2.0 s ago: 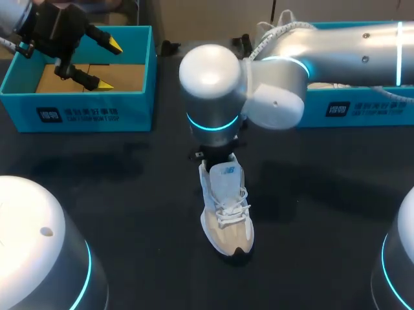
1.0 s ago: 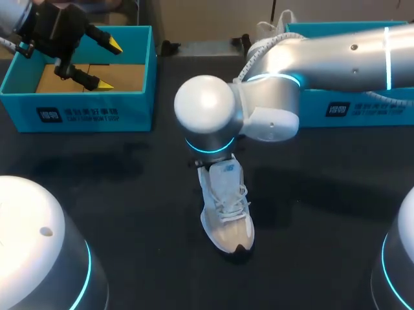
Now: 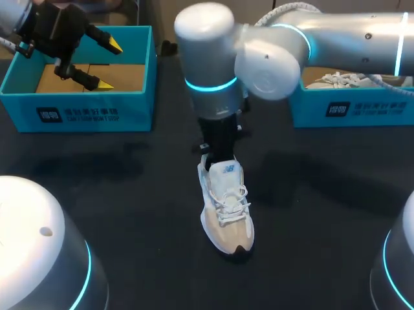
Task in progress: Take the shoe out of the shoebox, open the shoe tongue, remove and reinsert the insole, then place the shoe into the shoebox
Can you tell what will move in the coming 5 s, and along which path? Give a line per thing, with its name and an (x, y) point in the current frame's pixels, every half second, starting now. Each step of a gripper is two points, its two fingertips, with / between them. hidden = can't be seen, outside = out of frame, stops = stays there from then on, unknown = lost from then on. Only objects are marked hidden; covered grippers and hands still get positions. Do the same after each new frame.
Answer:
robot's right gripper: (226, 172)/(226, 172) (220, 177)/(225, 176) (208, 184)/(237, 177) (206, 183)/(239, 176) (209, 173)/(243, 165) (207, 167)/(243, 157) (211, 181)/(239, 174) (221, 181)/(238, 177) (224, 177)/(236, 174) (220, 174)/(229, 171) (221, 172)/(233, 168)

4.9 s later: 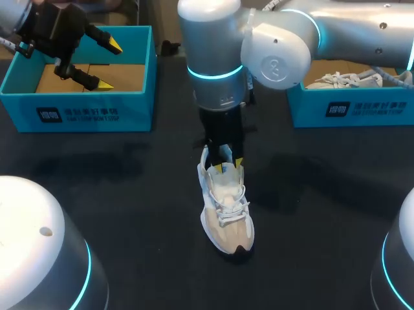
white and beige sneaker: (226, 199) (226, 199) (226, 199) (226, 199) (226, 199) (226, 199) (228, 193) (241, 168) (257, 134) (261, 123) (270, 113)
robot's right gripper: (221, 171)/(234, 168) (222, 166)/(235, 159) (223, 149)/(240, 128) (218, 148)/(223, 117) (218, 157)/(216, 128) (219, 155)/(217, 140) (218, 149)/(218, 145) (224, 126)/(224, 122) (242, 89)/(242, 86) (252, 76)/(252, 72) (260, 74)/(260, 71)

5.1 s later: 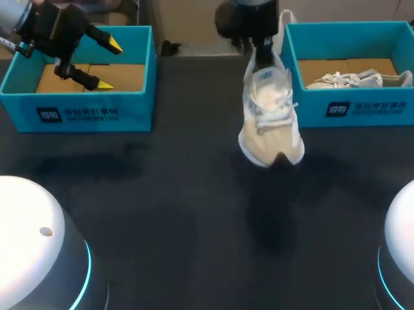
white and beige sneaker: (272, 110) (311, 72) (342, 56) (368, 44) (384, 35) (401, 26) (396, 24) (389, 21) (375, 17) (367, 13) (363, 12)
robot's right gripper: (267, 68)/(268, 64) (305, 37)/(305, 34) (338, 18)/(338, 15) (344, 13)/(343, 10) (356, 8)/(356, 5) outside outside outside outside outside outside

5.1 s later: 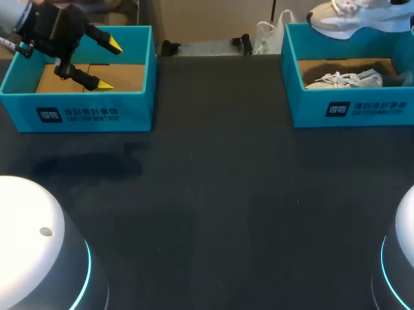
white and beige sneaker: (362, 12) (358, 19) (355, 33) (351, 41) (349, 49) (347, 57) (347, 59) stops
robot's left gripper: (119, 55)/(111, 88) (119, 55)/(111, 88) (119, 55)/(111, 88) (119, 55)/(111, 88) (119, 55)/(111, 88) (119, 55)/(111, 88) (119, 55)/(111, 88) (119, 55)/(111, 88) (119, 55)/(111, 88) (118, 46)/(114, 77) (115, 38)/(126, 64)
robot's right gripper: outside (413, 10)/outside (407, 24)/(411, 23) (402, 33)/(406, 32) (398, 40)/(401, 39) (394, 51)/(397, 50) (394, 57)/(397, 57) (387, 57)/(402, 55) (382, 45)/(410, 40) (376, 41)/(409, 33) (379, 44)/(413, 36)

